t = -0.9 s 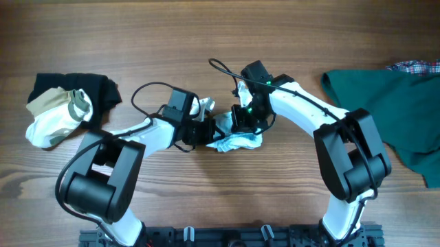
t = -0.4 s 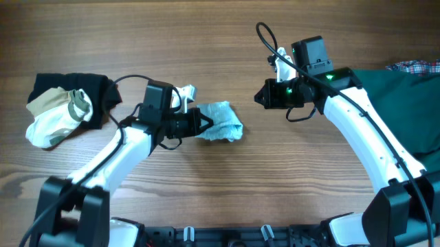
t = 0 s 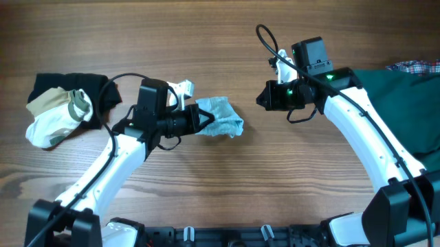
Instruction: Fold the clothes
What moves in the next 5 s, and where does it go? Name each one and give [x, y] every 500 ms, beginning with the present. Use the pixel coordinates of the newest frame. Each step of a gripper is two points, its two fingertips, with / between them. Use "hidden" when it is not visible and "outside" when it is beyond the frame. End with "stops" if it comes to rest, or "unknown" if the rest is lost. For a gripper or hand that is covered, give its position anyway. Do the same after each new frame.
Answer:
light blue garment: [219, 117] [130, 82] [75, 80] [66, 95] [65, 101] stops
robot's left gripper: [211, 118]/[212, 118] [134, 76]/[135, 75] [58, 85]/[58, 84] [62, 112]/[65, 105] [62, 119]/[65, 92] [153, 110]/[188, 109] [161, 115]/[201, 120] stops
robot's right gripper: [258, 101]/[259, 101] [258, 103]/[259, 103] [259, 107]/[260, 107] [263, 113]/[264, 113] [264, 115]/[264, 115] [282, 94]/[294, 90] [293, 125]/[332, 107] [308, 112]/[343, 116] [340, 126]/[378, 136] [315, 143]/[349, 149] [309, 144]/[338, 152]

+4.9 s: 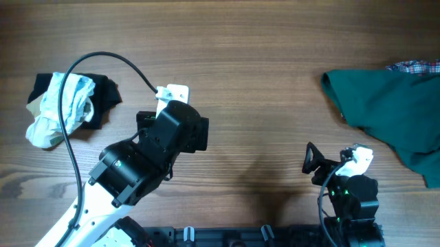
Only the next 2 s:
robot's left gripper: [160, 114]/[201, 119] [160, 114]/[201, 119] [122, 97]/[161, 92] [125, 136]/[157, 132] [127, 137]/[158, 135]

